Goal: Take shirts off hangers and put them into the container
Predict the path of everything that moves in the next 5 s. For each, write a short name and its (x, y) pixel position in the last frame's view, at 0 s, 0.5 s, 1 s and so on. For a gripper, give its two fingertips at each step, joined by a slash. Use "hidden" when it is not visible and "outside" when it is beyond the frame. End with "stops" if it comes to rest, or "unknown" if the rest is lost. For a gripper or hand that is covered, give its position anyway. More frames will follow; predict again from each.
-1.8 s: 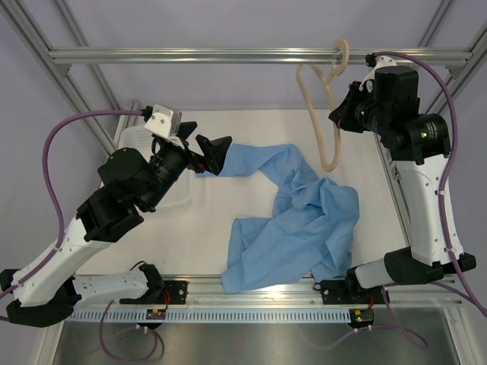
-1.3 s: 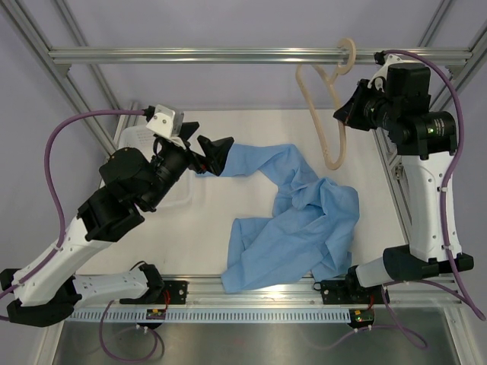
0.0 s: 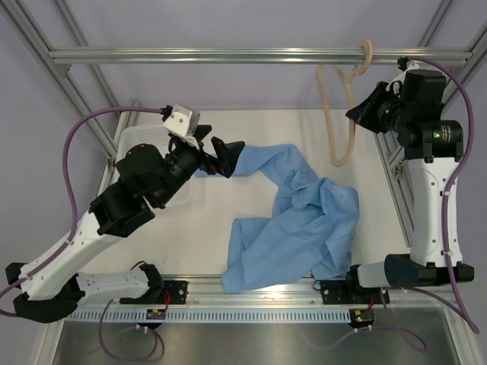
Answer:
beige plastic hanger: (343, 103) (354, 102) stops
light blue shirt: (291, 219) (291, 219) (291, 219) (291, 219) (290, 218) (269, 213) (199, 202) (139, 194) (140, 198) (143, 193) (170, 140)
robot's left gripper: (212, 128)/(244, 143) (234, 139)/(262, 157) (276, 166)/(298, 184) (307, 180)/(326, 200) (317, 183)/(326, 192) (263, 131)/(263, 131) (80, 82)/(81, 82) (144, 128)/(144, 128) (155, 141)/(155, 141) (148, 150)/(149, 150) (146, 72)/(146, 72)
robot's right gripper: (351, 115)/(351, 115) (349, 123)/(360, 128) (381, 135)/(411, 142) (367, 154)/(395, 159) (366, 162)/(395, 164) (360, 163)/(387, 163) (348, 163)/(373, 161) (344, 167)/(368, 164) (341, 170)/(364, 167) (337, 172)/(359, 169) (285, 189)/(291, 178)

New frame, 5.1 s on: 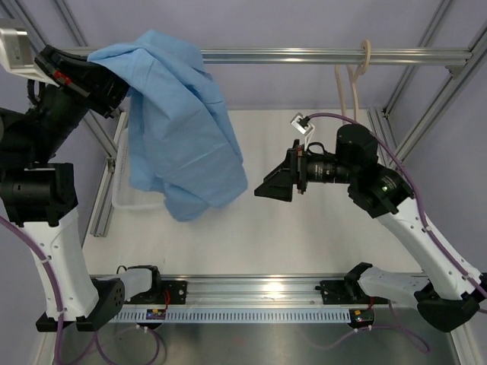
light blue shirt: (178, 124) (193, 139) (182, 148) (187, 150) (189, 153) (189, 157) (186, 162) (193, 161) (204, 153) (207, 149) (202, 152)
robot's left gripper: (138, 53)/(139, 53) (158, 68)/(158, 68) (156, 71)/(157, 72) (160, 76)/(160, 76) (164, 81)/(164, 81) (165, 82)/(166, 82) (159, 102)/(159, 102) (160, 109)/(162, 114) (157, 135)/(175, 163) (180, 159)/(191, 182) (206, 161)/(213, 186)
robot's right gripper: (257, 190)/(265, 179) (262, 185)/(277, 164) (225, 197)/(233, 169) (216, 203)/(225, 173) (224, 198)/(236, 165) (204, 208)/(215, 177) (203, 195)/(217, 166) (207, 174)/(207, 174) (221, 151)/(221, 151) (224, 135)/(224, 135) (211, 143)/(211, 143)

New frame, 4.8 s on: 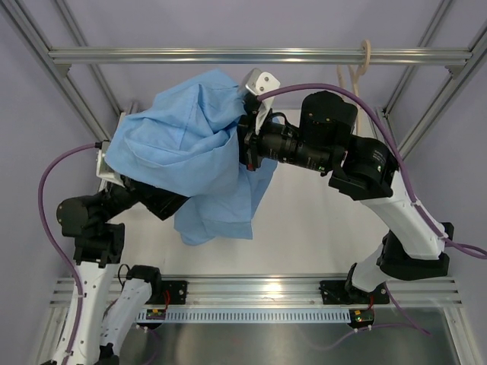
light blue shirt: (199, 153) (207, 150) (214, 148) (207, 145) (185, 142) (165, 132) (165, 124) (162, 140) (155, 148) (156, 154) (157, 157)
robot's left gripper: (190, 158)/(197, 185) (223, 157)/(232, 180) (253, 160)/(253, 166) (227, 138)/(227, 138) (159, 139)/(160, 139) (131, 116)/(132, 116) (131, 100)/(132, 100) (133, 137)/(134, 137) (131, 144)/(132, 144) (141, 153)/(141, 153) (149, 171)/(149, 171)
robot's right gripper: (212, 140)/(212, 140) (210, 146)/(210, 146) (214, 150)/(214, 150) (231, 166)/(249, 132) (296, 167)/(321, 142) (304, 175)/(328, 152) (313, 180)/(337, 157) (322, 186)/(345, 164) (338, 192)/(359, 169) (342, 193)/(363, 172) (342, 194)/(363, 173)

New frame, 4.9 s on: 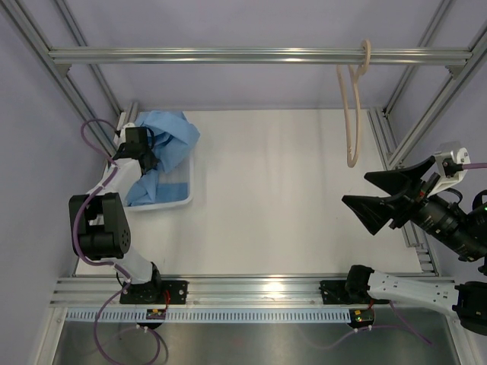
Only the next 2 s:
robot's left gripper: (149, 165)/(149, 165) (145, 180)/(149, 176) (128, 171)/(148, 151) (173, 157)/(196, 157) (170, 164)/(195, 164)
robot's right gripper: (342, 194)/(364, 173) (341, 195)/(362, 174) (337, 194)/(358, 173) (321, 191)/(348, 177) (287, 199)/(315, 187)

